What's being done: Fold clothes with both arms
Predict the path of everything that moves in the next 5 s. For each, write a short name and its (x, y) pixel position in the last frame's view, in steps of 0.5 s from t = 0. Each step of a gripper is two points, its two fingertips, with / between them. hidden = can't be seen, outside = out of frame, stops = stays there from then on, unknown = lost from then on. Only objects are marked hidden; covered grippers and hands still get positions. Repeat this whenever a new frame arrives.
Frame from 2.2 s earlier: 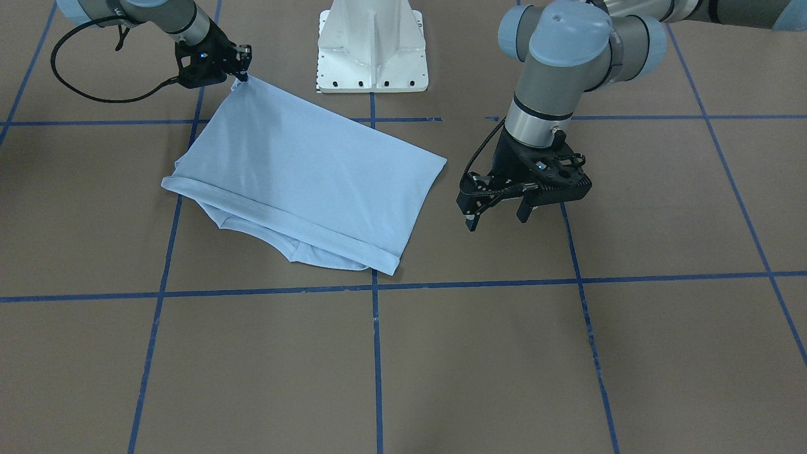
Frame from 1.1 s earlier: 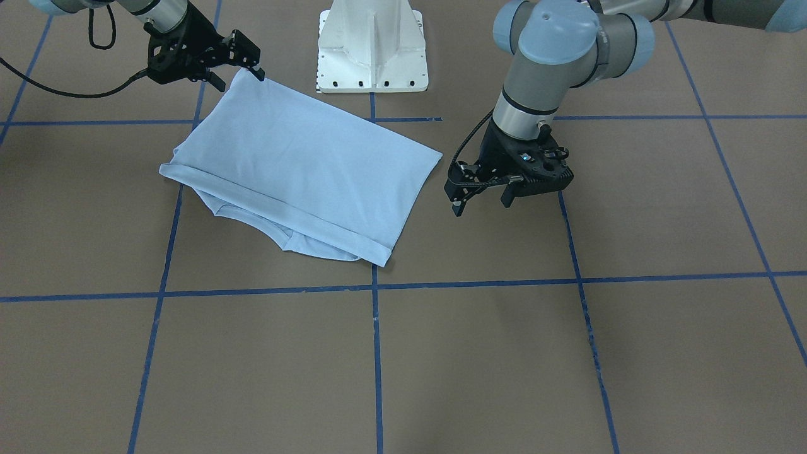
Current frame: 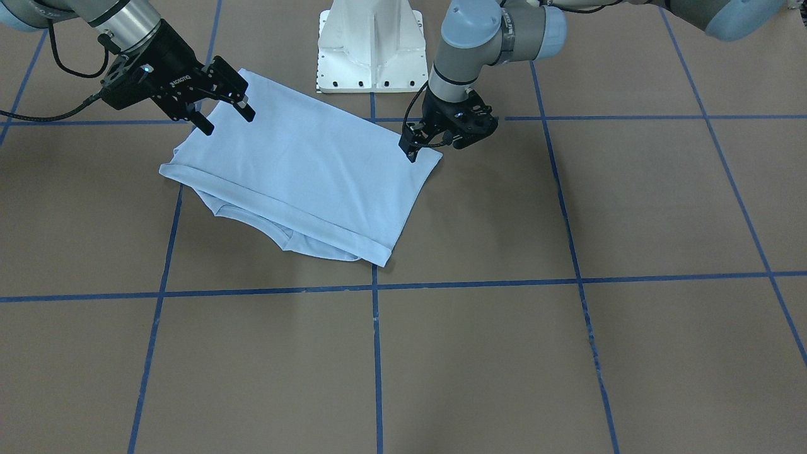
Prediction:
robot's left gripper: (445, 146)/(412, 161) (445, 149)/(415, 165) (442, 150)/(417, 164) (440, 150)/(419, 162) (432, 156)/(428, 158) (432, 159)/(432, 160) (440, 164)/(436, 167) (452, 149)/(422, 166) (450, 145)/(420, 163) (441, 151)/(425, 161) (432, 156)/(431, 156)

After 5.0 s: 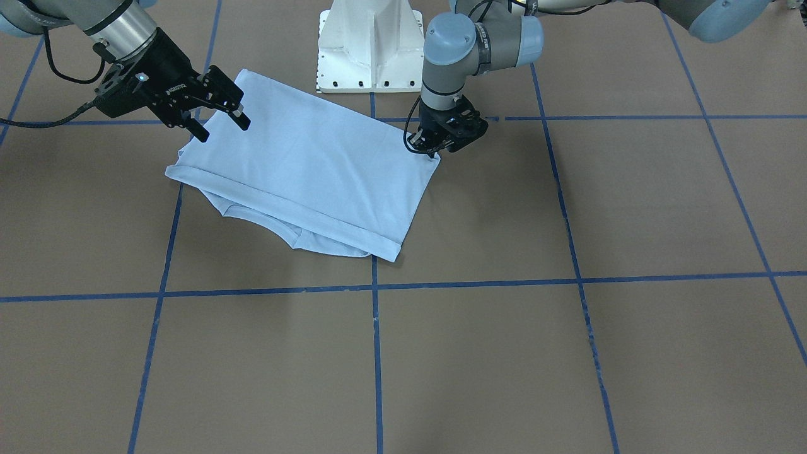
light blue shirt: (304, 173) (320, 187) (335, 200) (359, 231) (364, 254) (367, 264) (369, 268) stops
robot's left gripper: (432, 156)/(431, 156) (440, 175)/(439, 175) (462, 225)/(461, 225) (479, 291)/(478, 291) (452, 344)/(451, 345) (445, 369)/(443, 370) (471, 378)/(438, 383) (504, 372)/(453, 377) (533, 295)/(480, 297) (518, 213)/(467, 210) (511, 197)/(461, 193)
robot's right gripper: (247, 129)/(209, 140) (246, 129)/(208, 140) (244, 132)/(206, 142) (242, 137)/(204, 147) (239, 144)/(201, 152) (239, 145)/(201, 153) (238, 151)/(200, 158) (243, 168)/(203, 175) (261, 183)/(217, 191) (311, 169)/(266, 178) (329, 164)/(288, 174)

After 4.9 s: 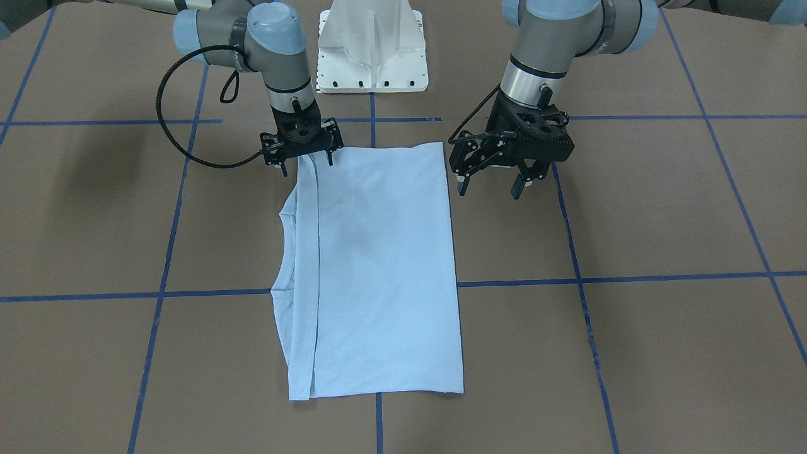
robot's left gripper: (512, 198)/(462, 194) (504, 193)/(456, 190) (497, 190)/(450, 187) (494, 189)/(448, 186) (493, 189)/(446, 185) (486, 185)/(439, 181) stops
robot's right gripper: (328, 164)/(287, 174) (322, 164)/(283, 174) (316, 167)/(276, 177) (312, 170)/(272, 180) (305, 176)/(265, 185) (275, 189)/(234, 199) (273, 193)/(229, 205) (310, 190)/(268, 202) (314, 189)/(273, 200) (309, 192)/(269, 203) (295, 197)/(254, 207)

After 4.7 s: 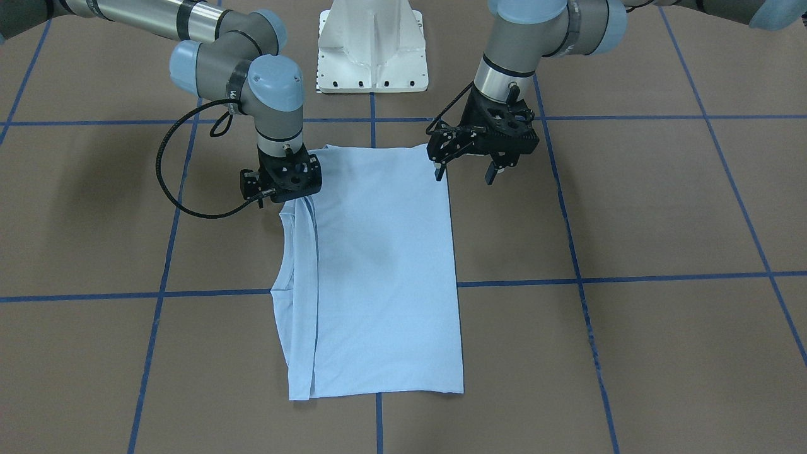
robot's left gripper: (485, 183)/(439, 179) (484, 183)/(437, 179) (482, 182)/(435, 178) (480, 179)/(434, 175) (469, 159)/(429, 163) (449, 141)/(415, 151) (449, 144)/(417, 155) (449, 146)/(421, 156) (440, 149)/(426, 154) (439, 149)/(426, 153) (433, 151)/(432, 151)
robot's right gripper: (304, 194)/(263, 205) (289, 201)/(247, 211) (270, 211)/(226, 221) (279, 212)/(233, 223) (292, 181)/(244, 194) (300, 157)/(253, 168) stops

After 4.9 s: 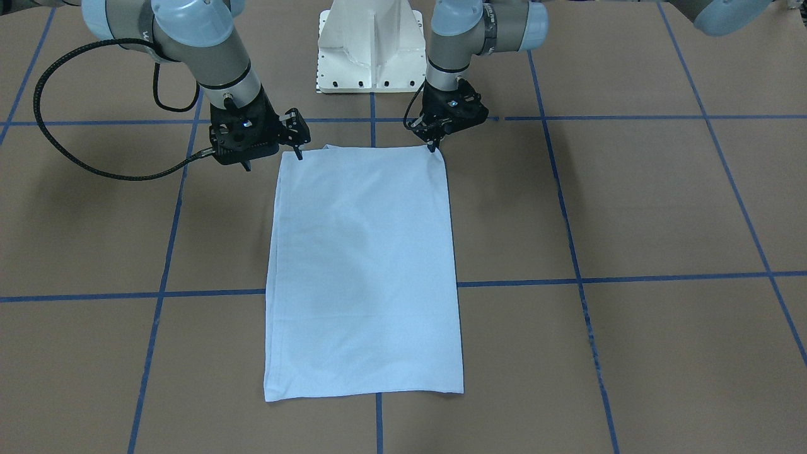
robot's left gripper: (433, 151)/(432, 151) (431, 148)/(430, 148) (429, 145)/(428, 145) (425, 143)/(424, 144) (424, 143)/(423, 143) (423, 143)/(422, 143) (424, 143)/(423, 143) (424, 143)/(423, 143) (423, 143)/(422, 143) (423, 143)/(422, 143) (421, 131)/(420, 131)
robot's right gripper: (299, 157)/(252, 168) (308, 152)/(262, 157) (334, 145)/(297, 134) (330, 150)/(298, 134) (325, 160)/(294, 143) (323, 163)/(292, 146) (323, 163)/(291, 146) (319, 162)/(296, 149) (318, 160)/(307, 154) (317, 161)/(316, 160) (322, 150)/(321, 150)

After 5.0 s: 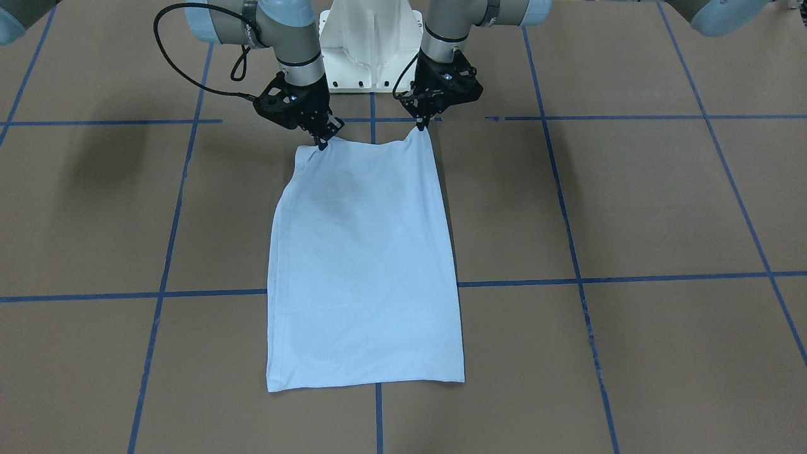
light blue shirt: (364, 265) (368, 244) (371, 223) (372, 231) (372, 252) (371, 280) (371, 293) stops
robot's left gripper: (421, 129)/(420, 129) (425, 86)/(424, 86) (430, 91)/(429, 91) (431, 143)/(430, 143) (431, 217)/(429, 217) (470, 308)/(468, 309) (502, 322)/(472, 333) (500, 313)/(458, 327) (473, 324)/(432, 333) (464, 336)/(433, 342) (457, 342)/(432, 346)
robot's right gripper: (323, 147)/(322, 147) (332, 105)/(331, 104) (325, 120)/(324, 120) (316, 178)/(315, 178) (313, 243)/(312, 243) (307, 304)/(302, 301) (307, 331)/(276, 317) (310, 337)/(265, 321) (283, 350)/(235, 335) (265, 356)/(216, 341) (260, 357)/(212, 342)

